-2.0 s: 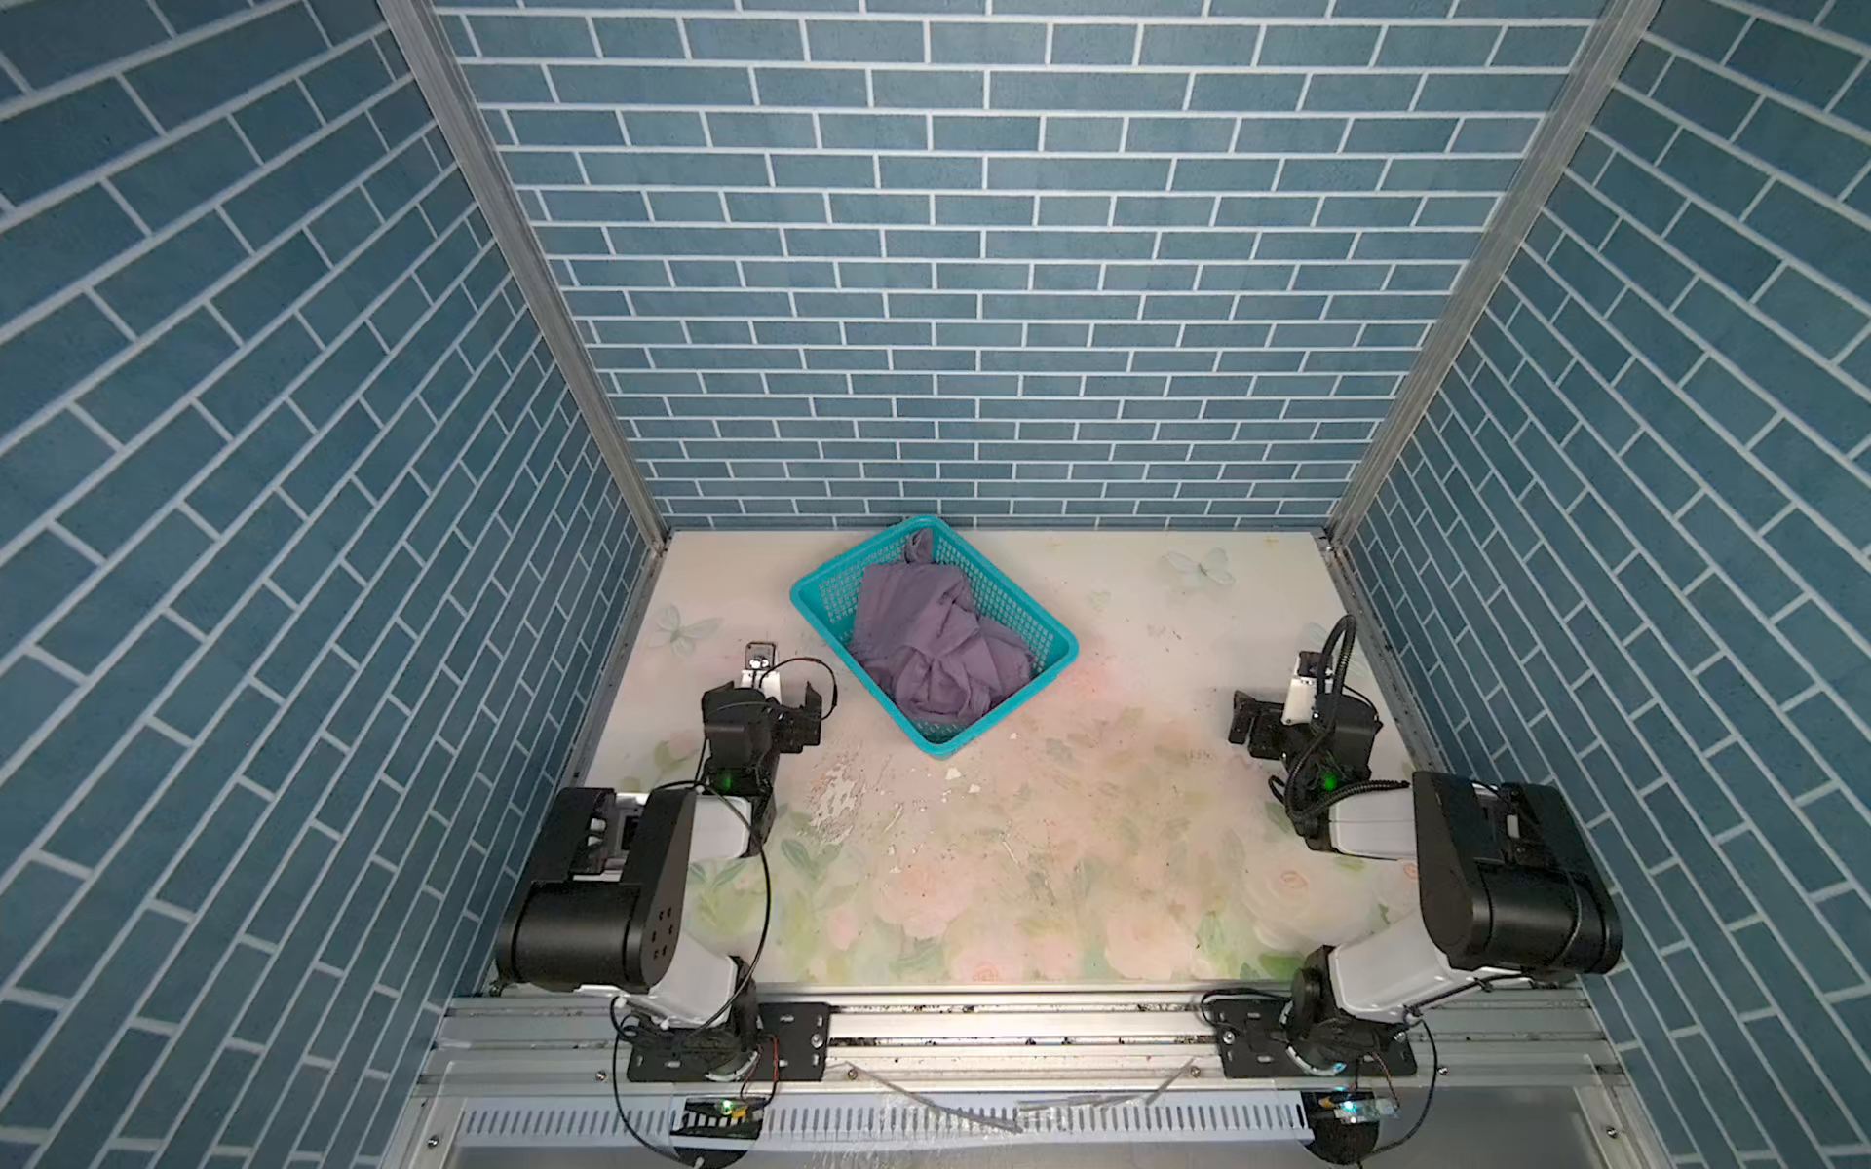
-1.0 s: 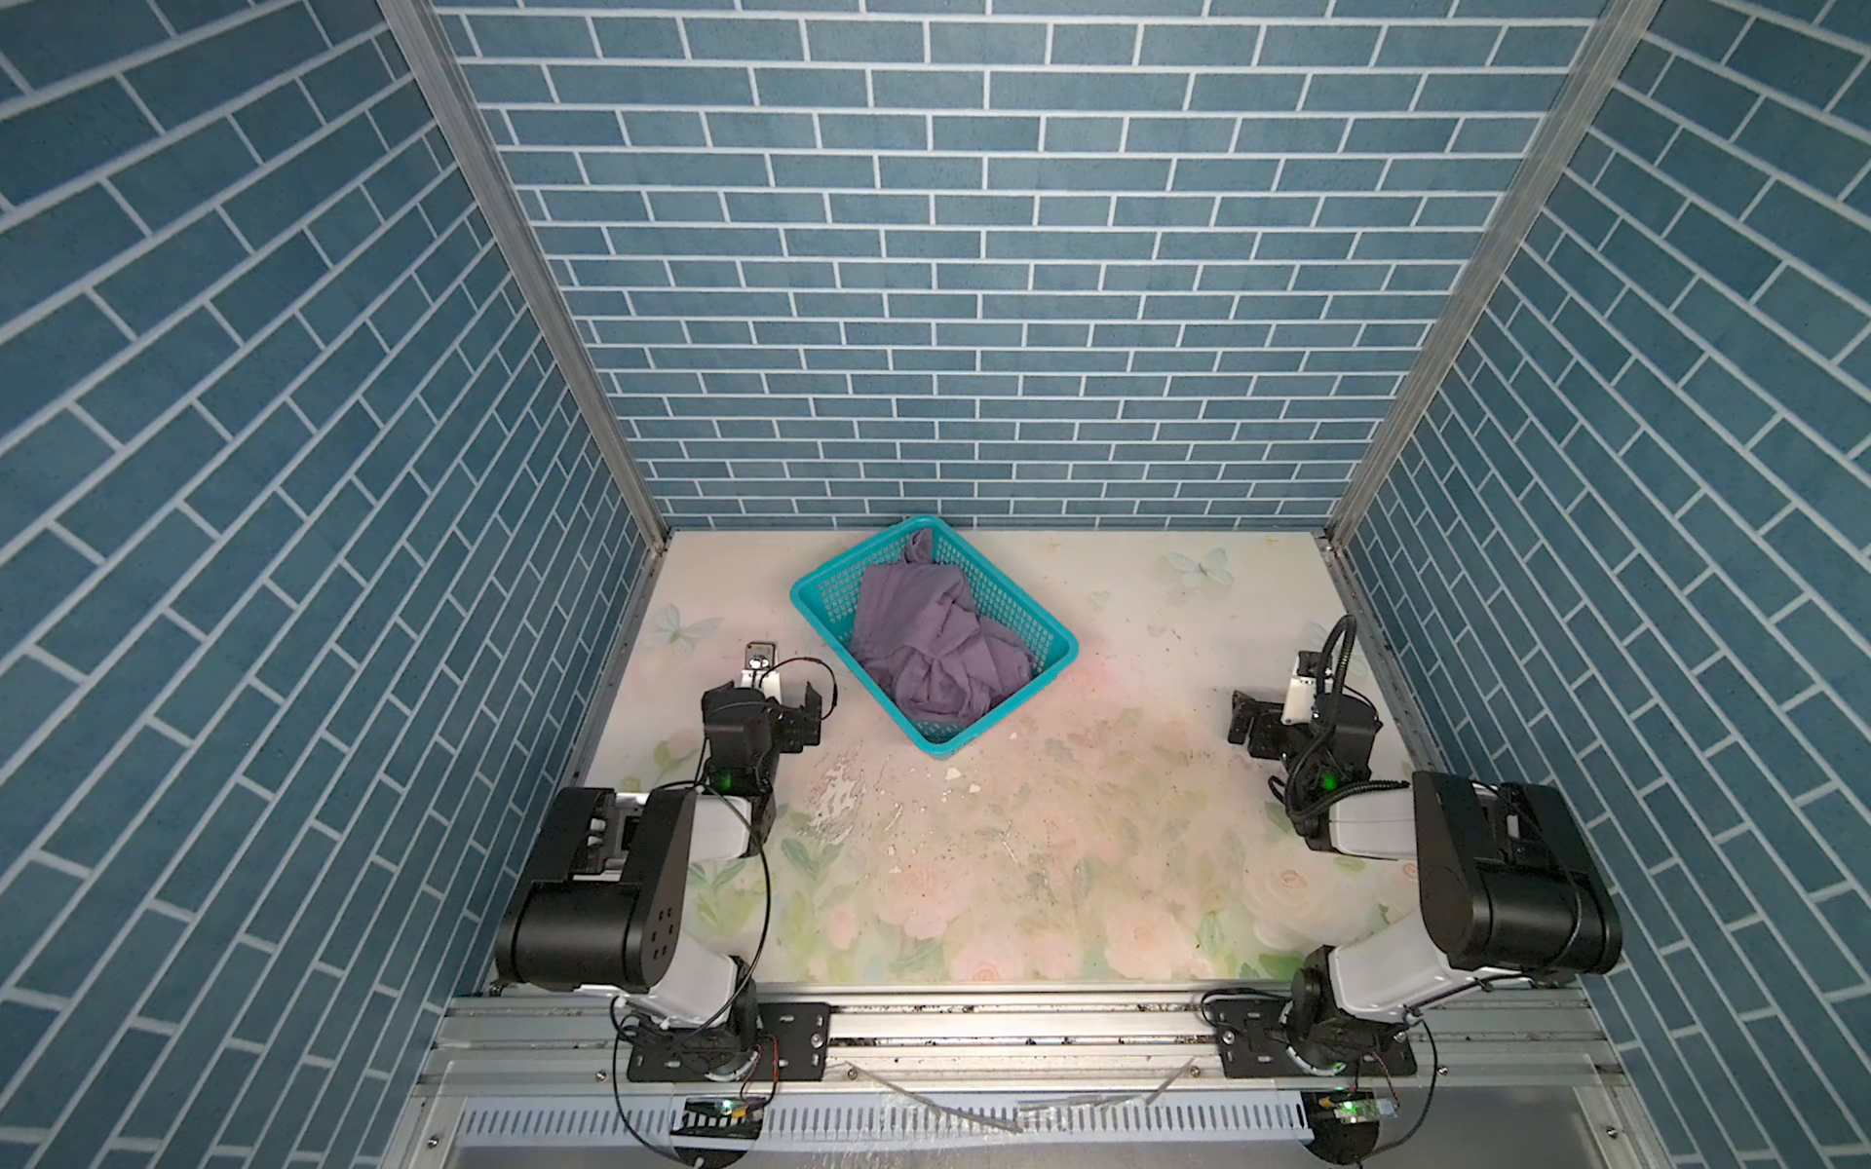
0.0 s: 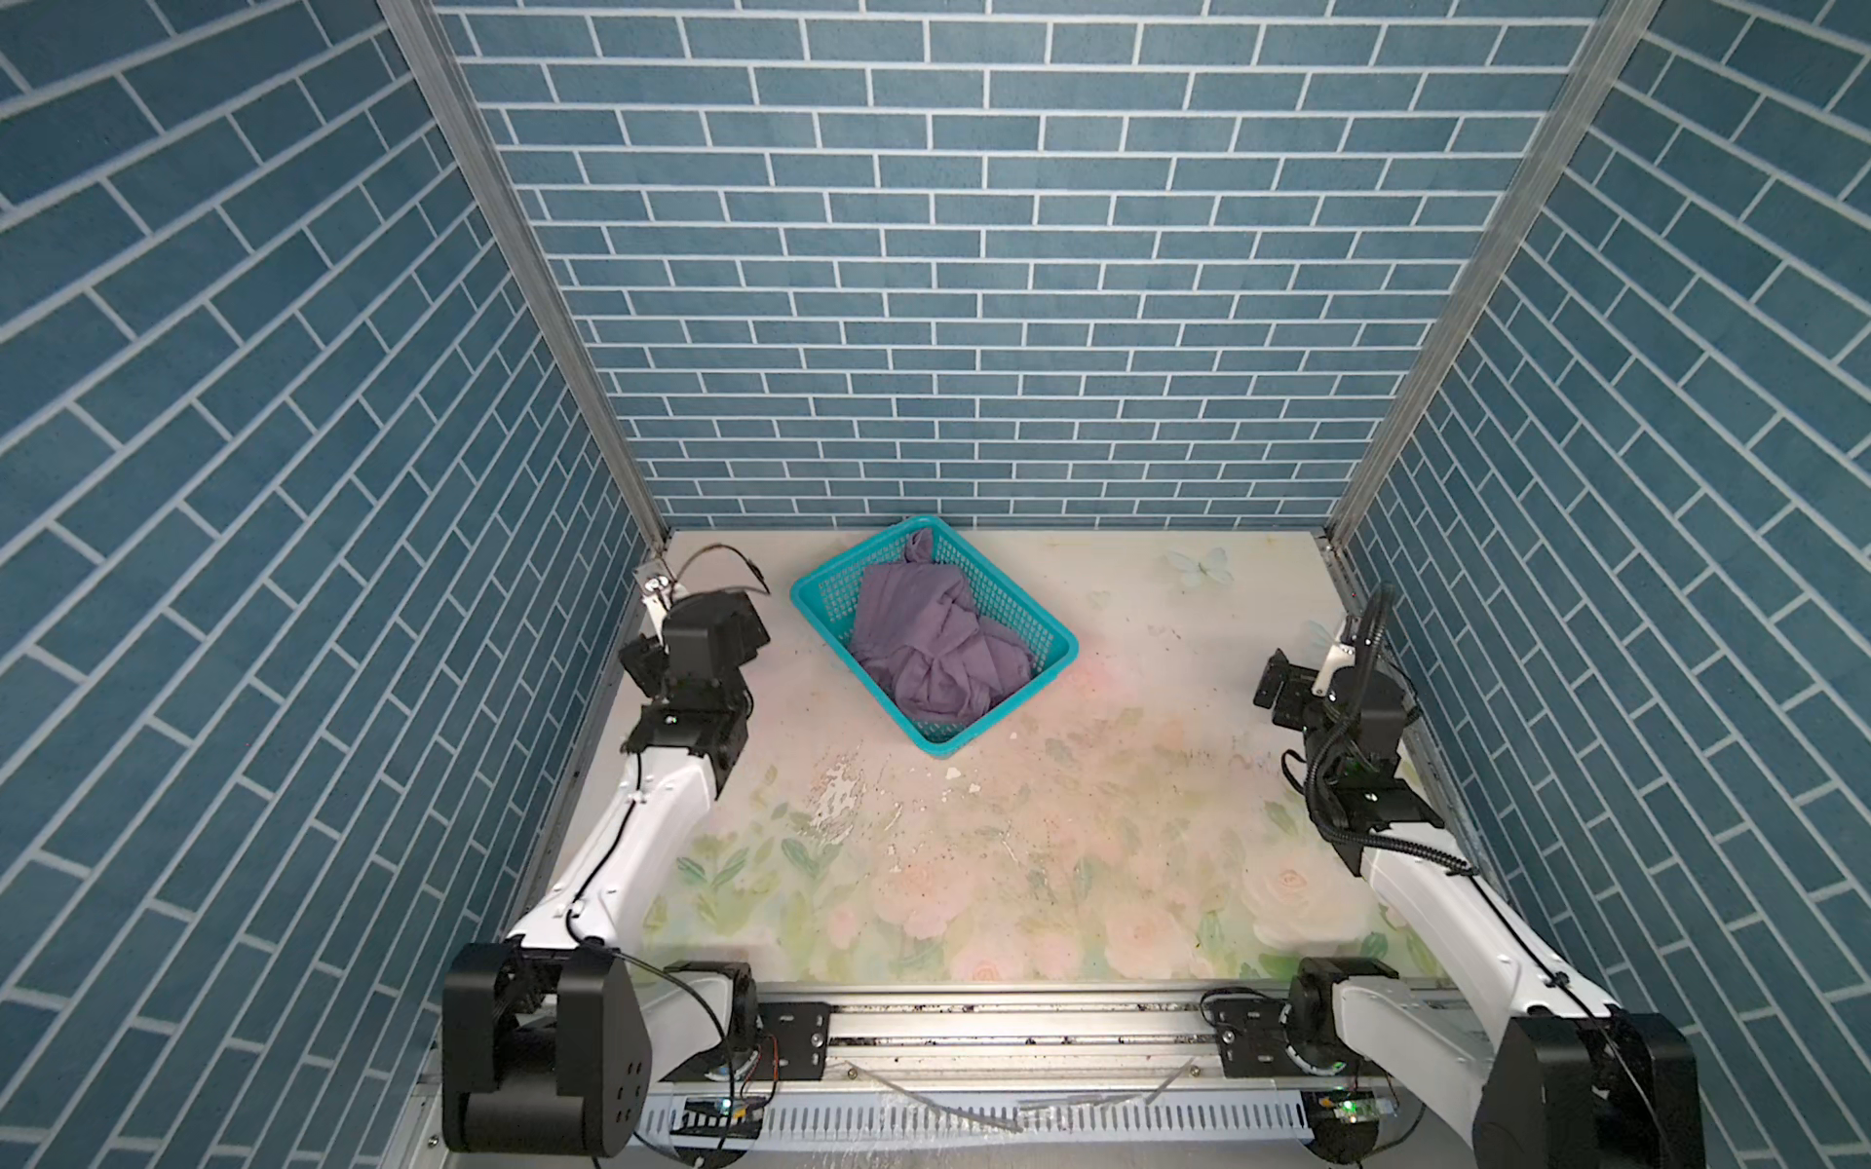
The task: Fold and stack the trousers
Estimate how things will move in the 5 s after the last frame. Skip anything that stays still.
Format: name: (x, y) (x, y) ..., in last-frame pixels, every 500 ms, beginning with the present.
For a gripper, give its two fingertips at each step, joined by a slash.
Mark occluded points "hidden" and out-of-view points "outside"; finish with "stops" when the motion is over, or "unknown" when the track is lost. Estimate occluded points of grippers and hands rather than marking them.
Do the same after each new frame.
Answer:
teal plastic basket: (933, 634) (933, 634) (933, 634) (935, 641) (1055, 655) (1076, 655) (1087, 655) (1164, 654) (1190, 647) (1208, 632) (1213, 628)
purple trousers: (935, 640) (935, 640) (935, 640) (935, 642) (1055, 660) (1073, 655) (1082, 653) (1143, 646) (1169, 637) (1204, 612) (1151, 578)
robot's left gripper: (648, 635)/(724, 598) (704, 633)/(757, 601) (755, 638)/(801, 611) (773, 636)/(820, 612) (768, 631)/(817, 605) (848, 622)/(897, 605) (926, 662)/(976, 651) (1041, 700)/(1094, 694) (972, 654)/(1033, 645) (792, 703)/(861, 681) (797, 719)/(865, 697)
robot's right gripper: (1279, 653)/(1361, 674) (1132, 679)/(1186, 688) (1017, 683)/(1063, 695) (1024, 674)/(1044, 682) (1180, 661)/(1191, 667) (1199, 626)/(1266, 650) (1131, 639)/(1200, 657) (1142, 669)/(1210, 686) (1170, 661)/(1219, 676) (1238, 602)/(1247, 604) (1213, 473)/(1227, 472)

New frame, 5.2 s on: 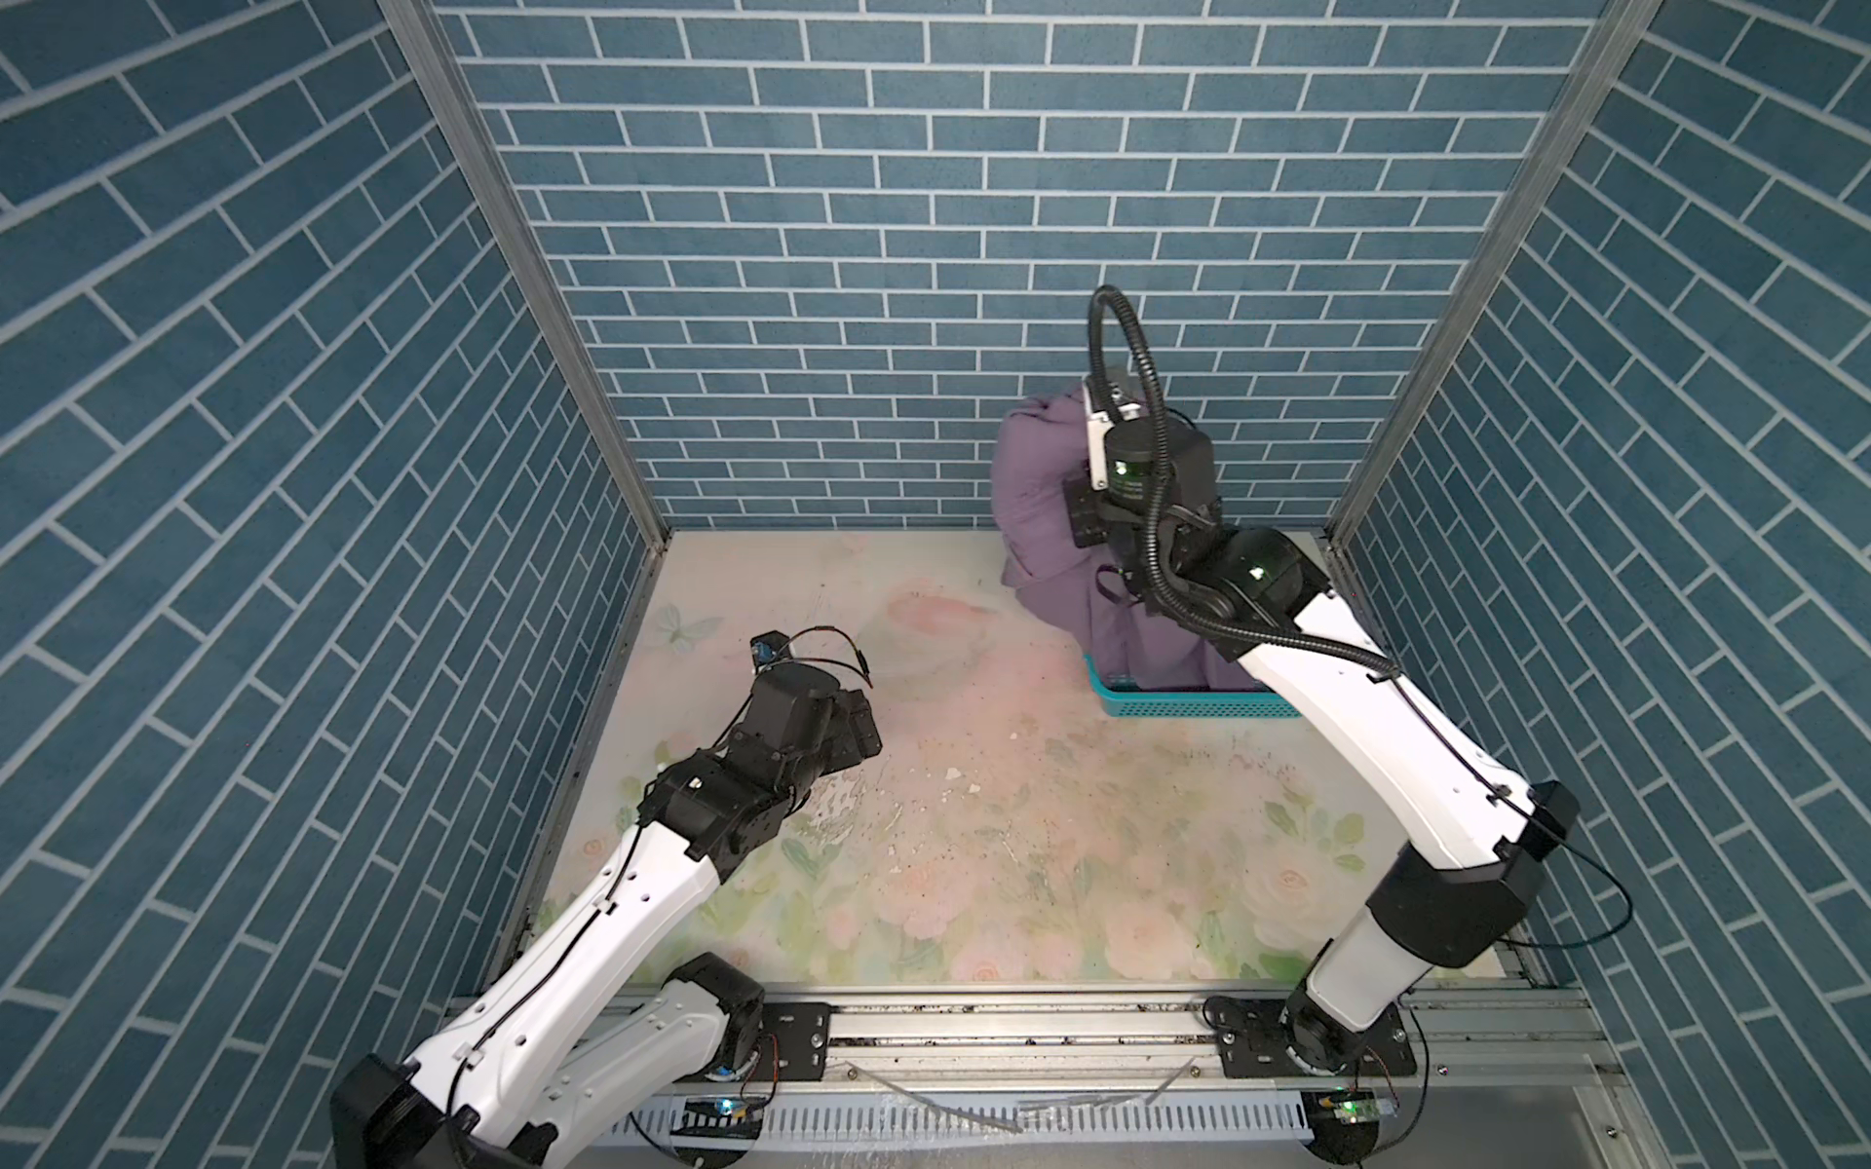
teal plastic basket: (1213, 628) (1213, 628) (1213, 628) (1213, 628) (1213, 628) (1260, 694) (1265, 713) (1268, 713) (1273, 712) (1275, 710) (1272, 695)
purple trousers: (1111, 561) (1002, 630) (1003, 674) (1018, 698) (1023, 698) (1035, 698) (1014, 675) (977, 693) (965, 710) (983, 709) (985, 707)
robot's left gripper: (800, 728)/(868, 706) (790, 735)/(860, 711) (814, 737)/(888, 715) (1008, 657)/(1080, 668) (1074, 650)/(1138, 668) (1112, 644)/(1117, 645) (1077, 613)/(1083, 614) (902, 655)/(914, 653) (948, 635)/(1008, 632) (1064, 658)/(1130, 671) (1071, 667)/(1135, 679)
robot's right gripper: (1092, 455)/(1106, 451) (946, 564)/(957, 557) (1067, 656)/(1134, 658) (1204, 650)/(1268, 678) (1236, 681)/(1276, 705) (1228, 698)/(1265, 722) (1220, 702)/(1262, 726) (1163, 710)/(1216, 715) (1186, 759)/(1235, 769) (1236, 864)/(1288, 895) (1279, 861)/(1326, 908)

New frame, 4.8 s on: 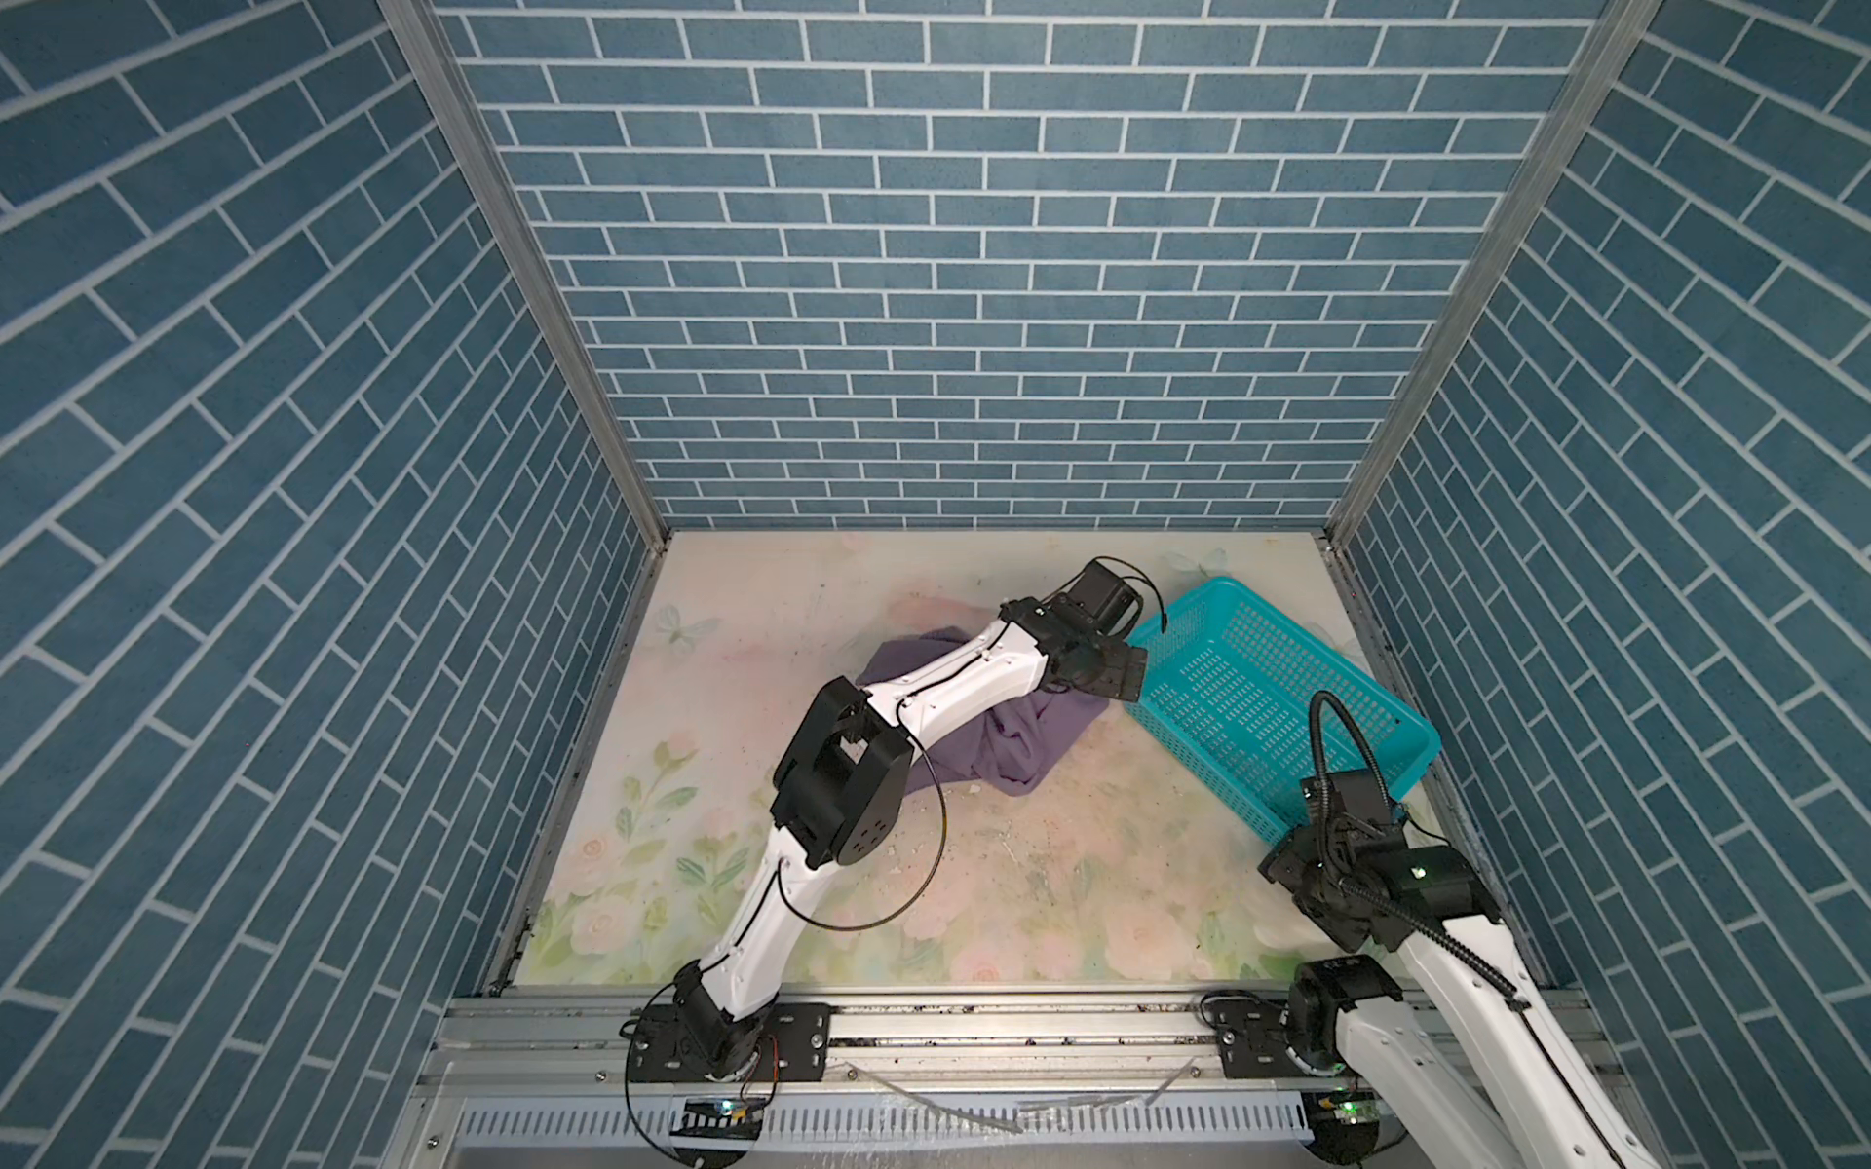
teal plastic basket: (1275, 710) (1268, 673) (1261, 636) (1254, 604) (1246, 580) (1239, 566) stops
purple trousers: (985, 707) (985, 707) (985, 707) (985, 707) (985, 707) (985, 707) (979, 707) (963, 704) (945, 667) (954, 635) (986, 684)
robot's left gripper: (1072, 667)/(1135, 679) (1065, 663)/(1129, 675) (1091, 631)/(1153, 639) (1118, 614)/(1171, 616) (1134, 592)/(1182, 584) (1112, 574)/(1154, 559) (1037, 582)/(1091, 567) (856, 696)/(926, 682) (802, 734)/(874, 714) (796, 729)/(868, 708) (815, 773)/(883, 749)
robot's right gripper: (1275, 865)/(1323, 909) (1281, 811)/(1330, 852) (1297, 728)/(1341, 764) (1293, 690)/(1331, 723) (1278, 655)/(1310, 688) (1211, 637)/(1241, 667) (1116, 666)/(1158, 689) (999, 683)/(1027, 687) (966, 457)/(970, 457) (1009, 630)/(1018, 628) (1113, 708)/(1186, 708)

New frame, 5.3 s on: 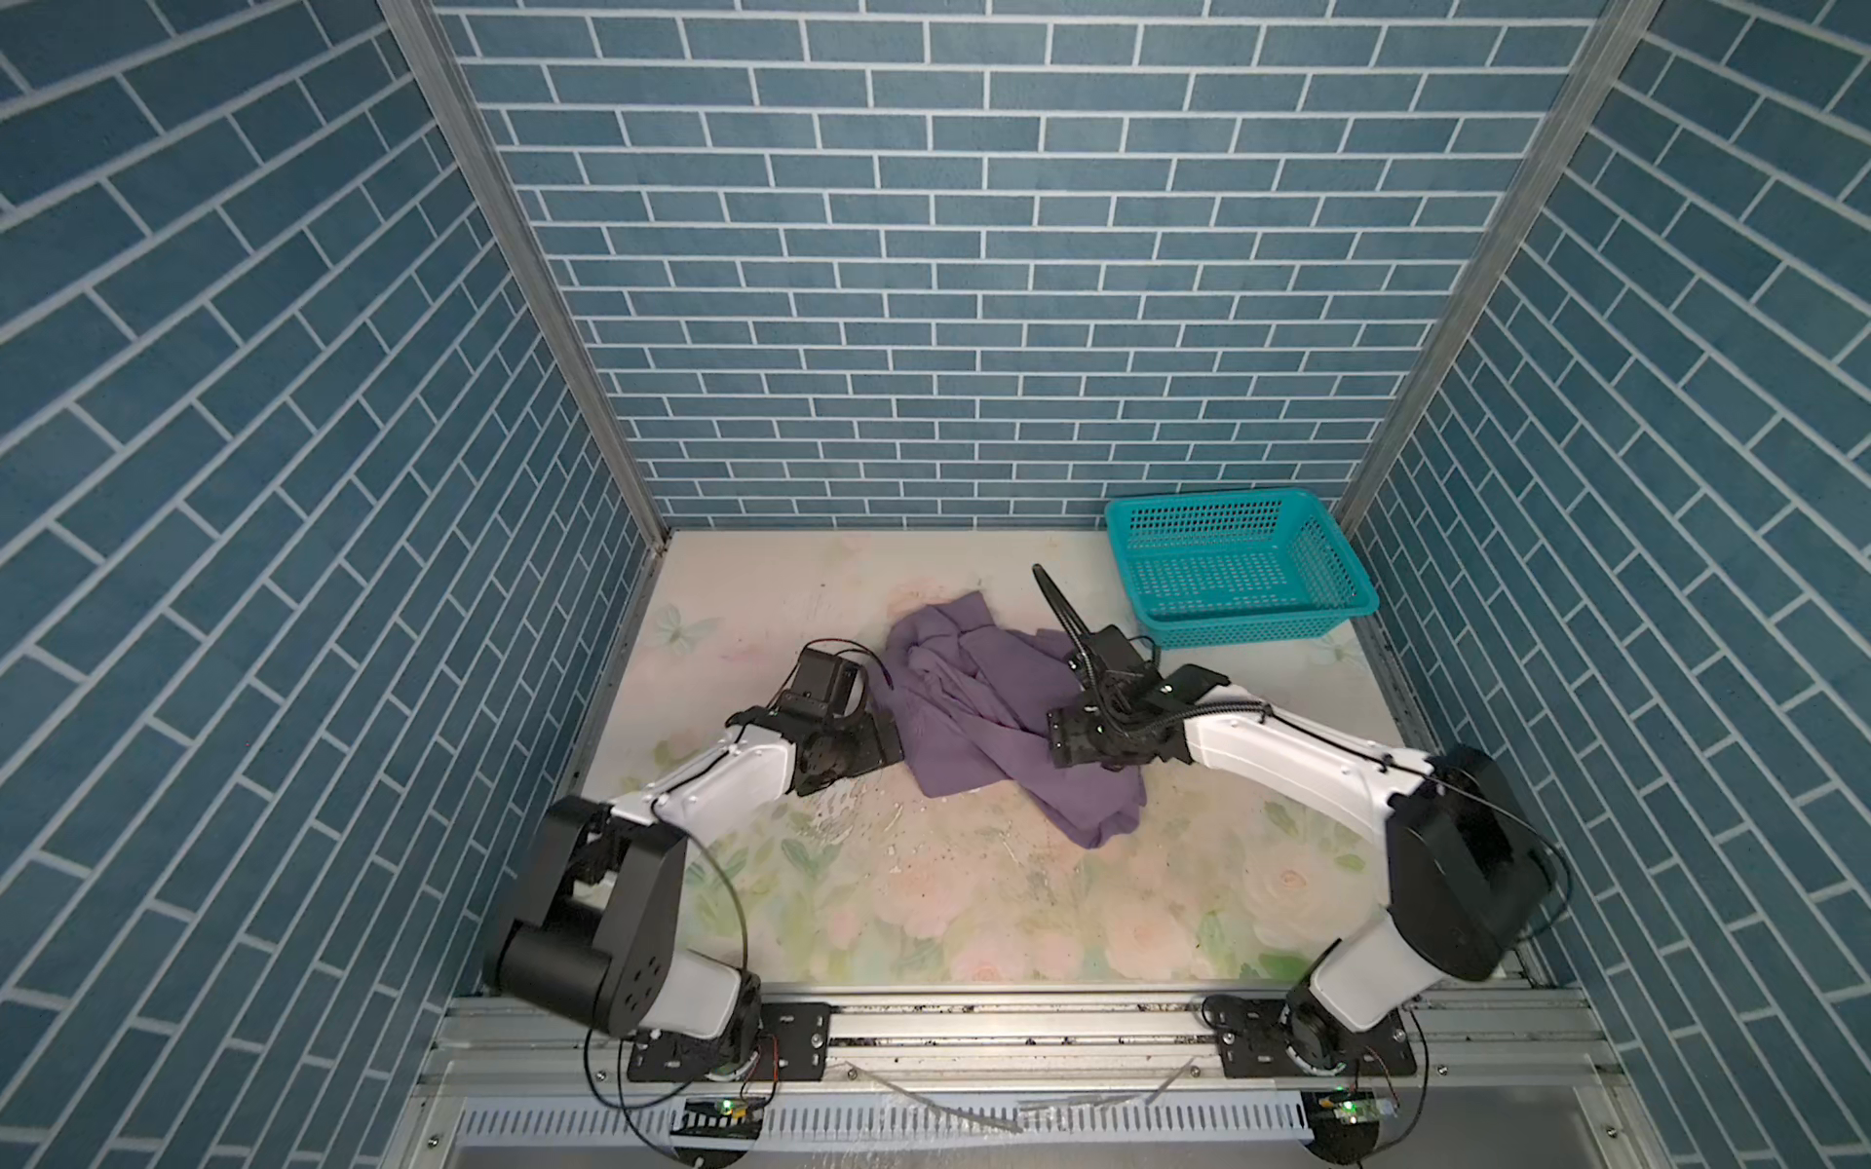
purple trousers: (1006, 713) (1041, 705) (1068, 707) (1034, 758) (1014, 796) (1009, 798) (1033, 761) (1040, 740) (1042, 761) (1052, 789) (1055, 792)
robot's left gripper: (835, 766)/(899, 743) (907, 705)/(909, 704) (857, 580)/(861, 579) (776, 690)/(785, 688) (744, 740)/(818, 720) (817, 711)/(887, 699) (870, 708)/(873, 708) (815, 568)/(817, 568) (742, 749)/(813, 721) (866, 691)/(941, 686) (921, 720)/(974, 731)
robot's right gripper: (1051, 741)/(1107, 735) (1121, 659)/(1122, 659) (1325, 638)/(1327, 639) (1266, 686)/(1267, 686) (1249, 746)/(1250, 747) (1281, 782)/(1282, 783) (1266, 714)/(1268, 714) (1282, 576)/(1283, 577) (1267, 722)/(1268, 723) (1267, 728)/(1268, 728) (1267, 737)/(1268, 738)

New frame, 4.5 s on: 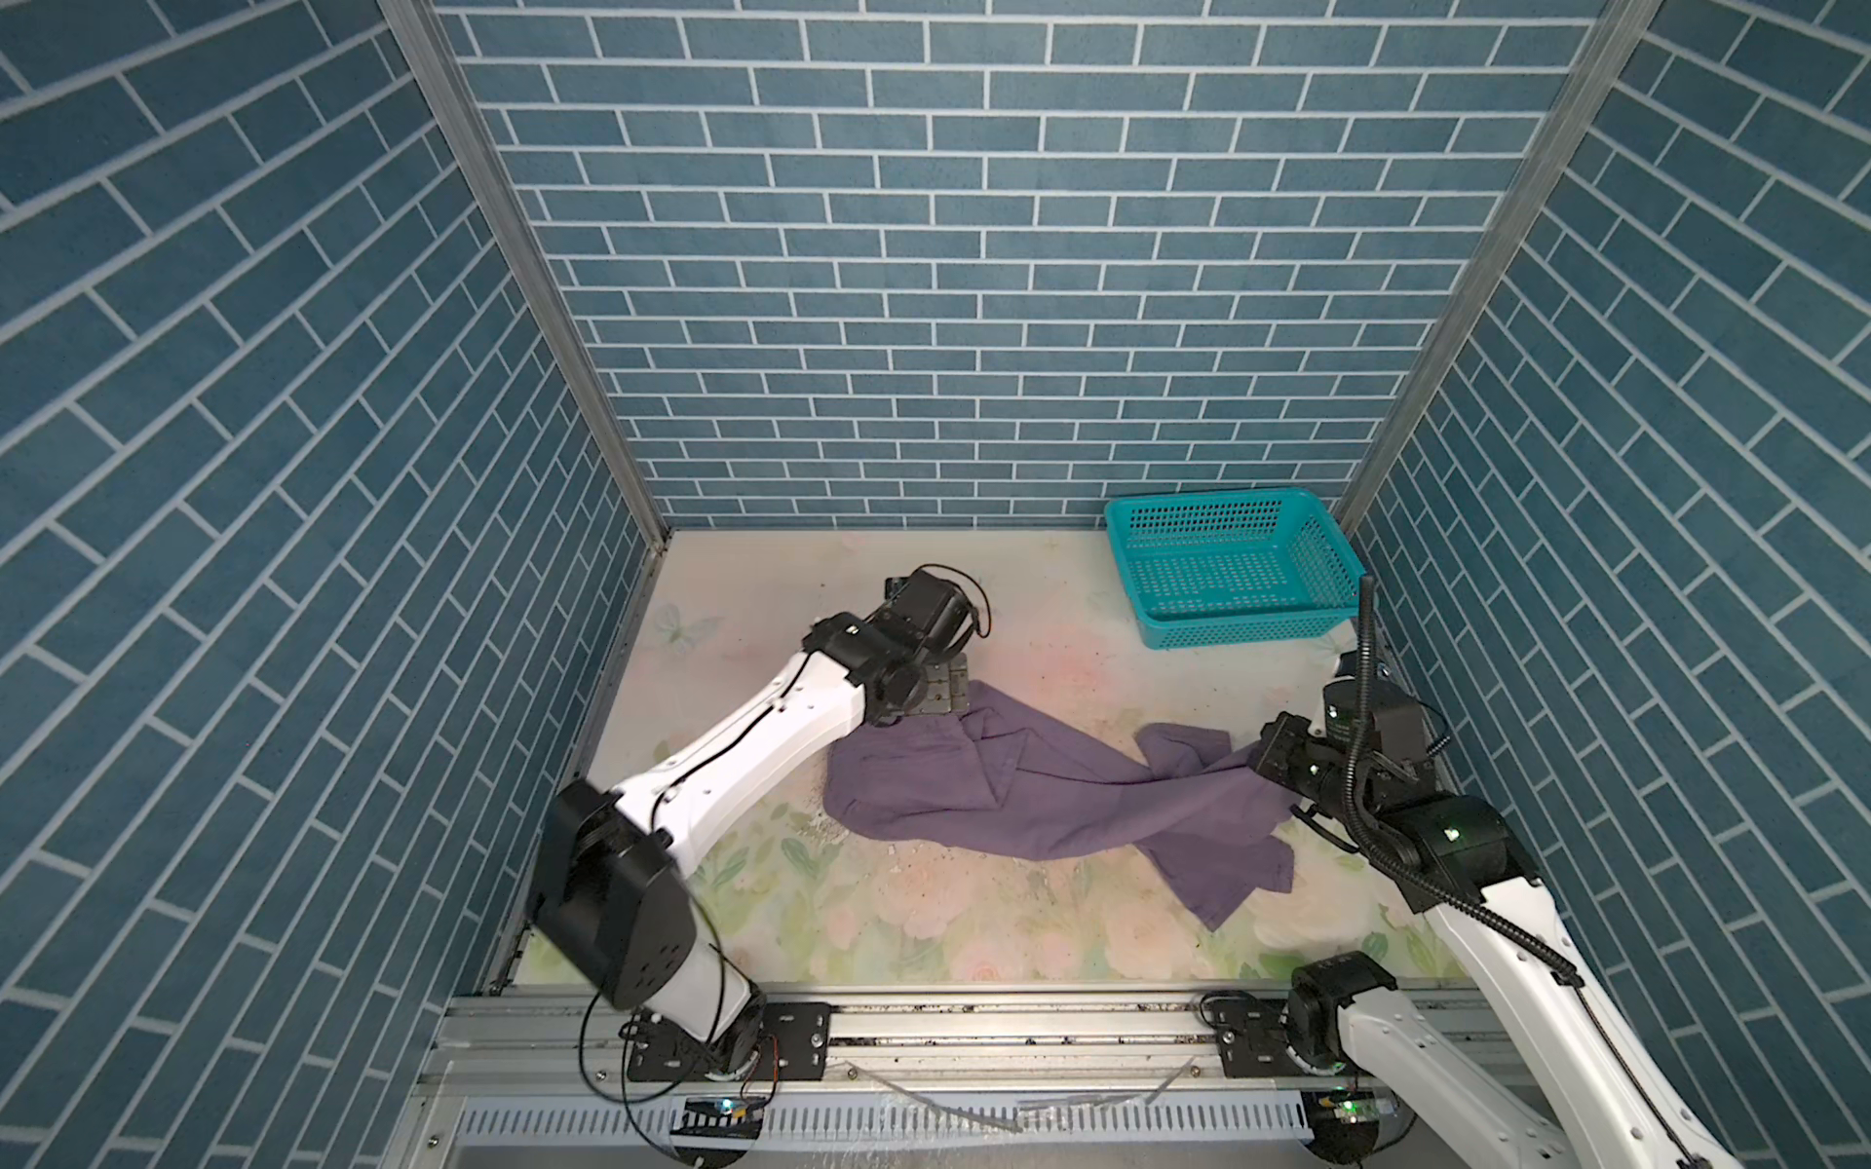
purple trousers: (1052, 789) (1055, 792) (1032, 760) (1011, 766) (1000, 770) (998, 772) (997, 772) (998, 774) (999, 776) (1011, 777) (1014, 777)
robot's left gripper: (876, 692)/(950, 688) (924, 722)/(968, 731) (869, 596)/(871, 596) (703, 624)/(705, 624) (702, 649)/(704, 648) (707, 662)/(710, 661) (711, 666)/(713, 665) (703, 691)/(705, 690) stops
robot's right gripper: (1267, 728)/(1268, 729) (1267, 737)/(1268, 737) (1251, 658)/(1252, 658) (1219, 753)/(1251, 772) (1247, 754)/(1263, 763) (1157, 715)/(1198, 726) (1182, 695)/(1183, 695) (1316, 832)/(1363, 873) (1262, 775)/(1312, 800) (1247, 761)/(1302, 792) (1258, 753)/(1269, 759)

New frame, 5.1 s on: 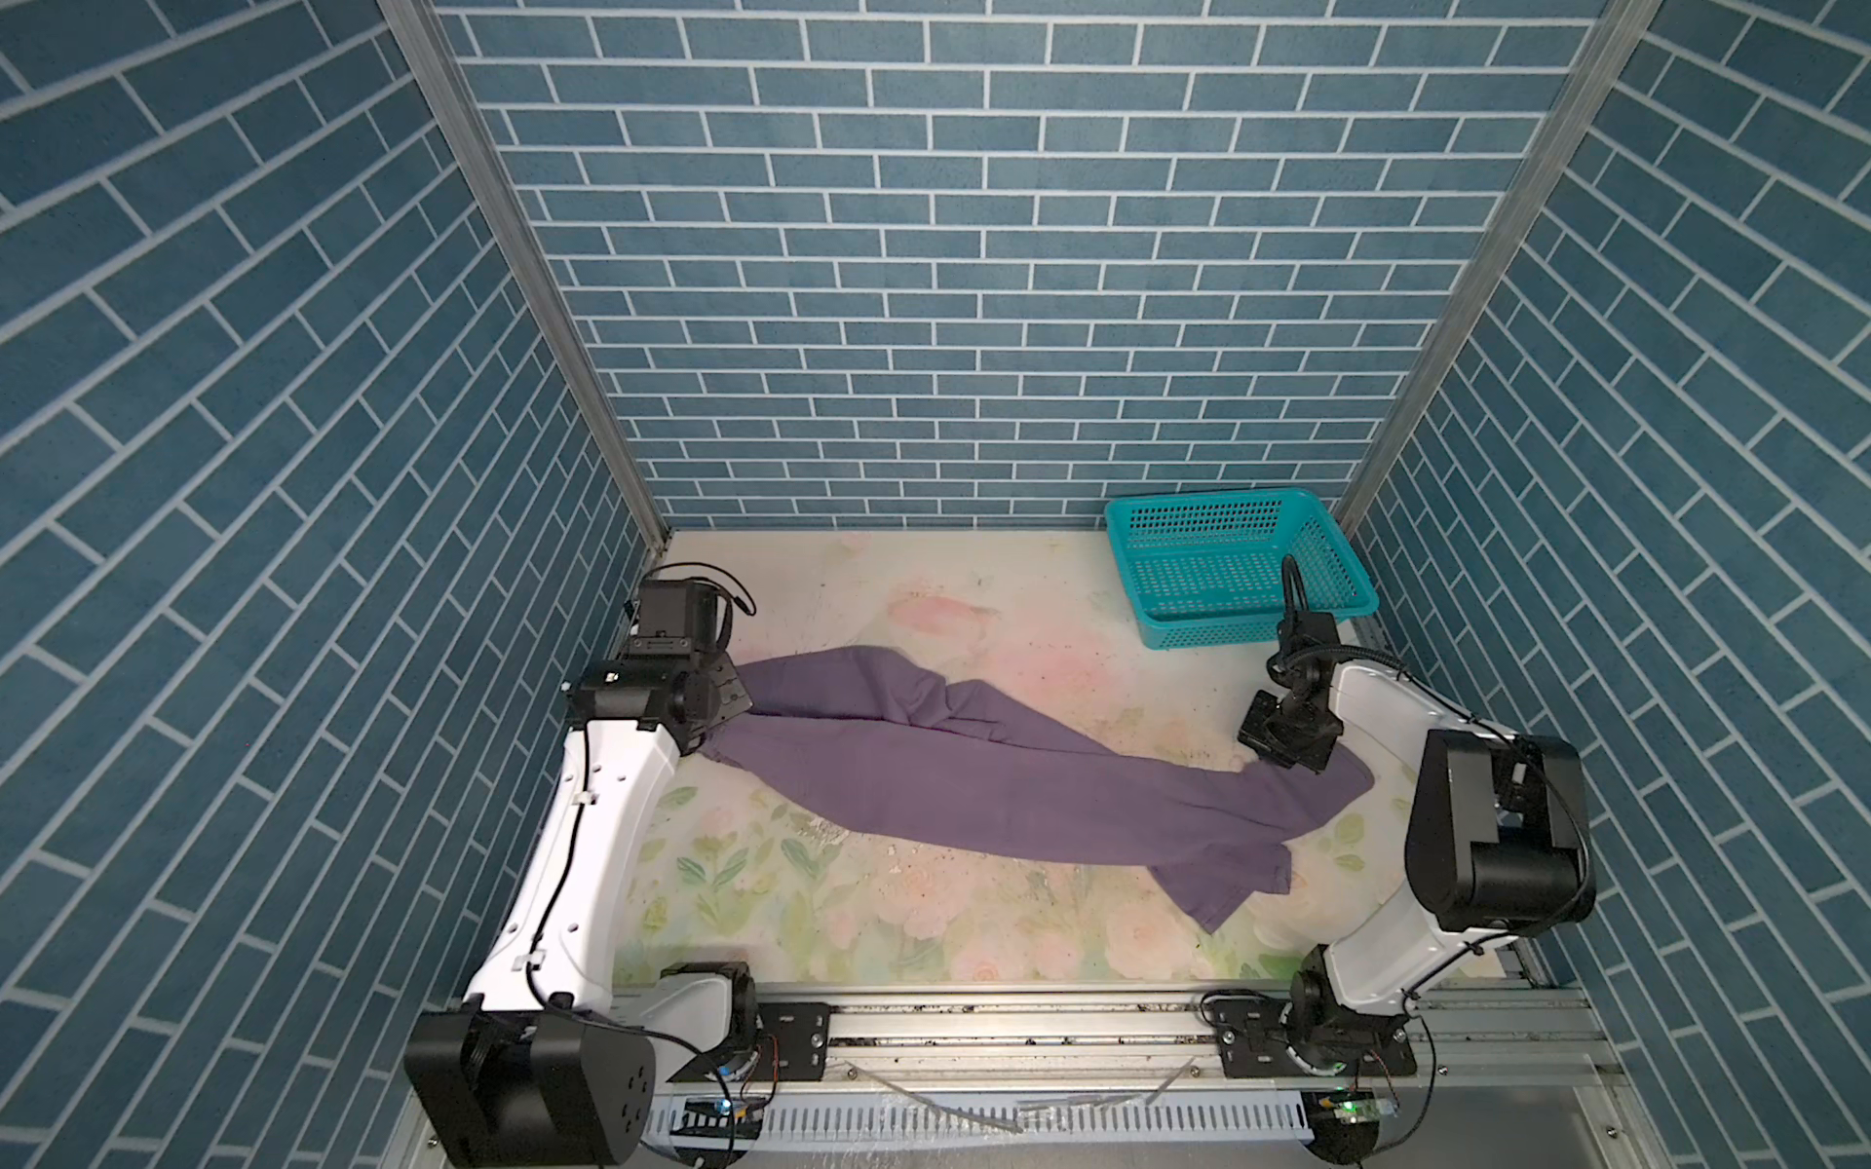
purple trousers: (1014, 777) (1038, 763) (1000, 690) (976, 794) (962, 842) (959, 859) (959, 859) (964, 843) (965, 853) stops
robot's left gripper: (702, 704)/(704, 703) (700, 639)/(702, 638) (599, 600)/(601, 599) (635, 724)/(638, 722) (567, 790)/(636, 731) (678, 726)/(744, 692) (706, 723)/(766, 693) (712, 728)/(770, 699) (711, 737)/(772, 706) (704, 739)/(767, 713) (727, 746)/(771, 732)
robot's right gripper: (1263, 755)/(1264, 756) (1295, 664)/(1296, 664) (1388, 653)/(1389, 654) (1281, 864)/(1282, 865) (1288, 798)/(1323, 828) (1199, 791)/(1252, 812) (1191, 801)/(1214, 809) (1236, 693)/(1237, 693) (1348, 662)/(1349, 663) (1323, 761)/(1338, 769) (1289, 792)/(1342, 821)

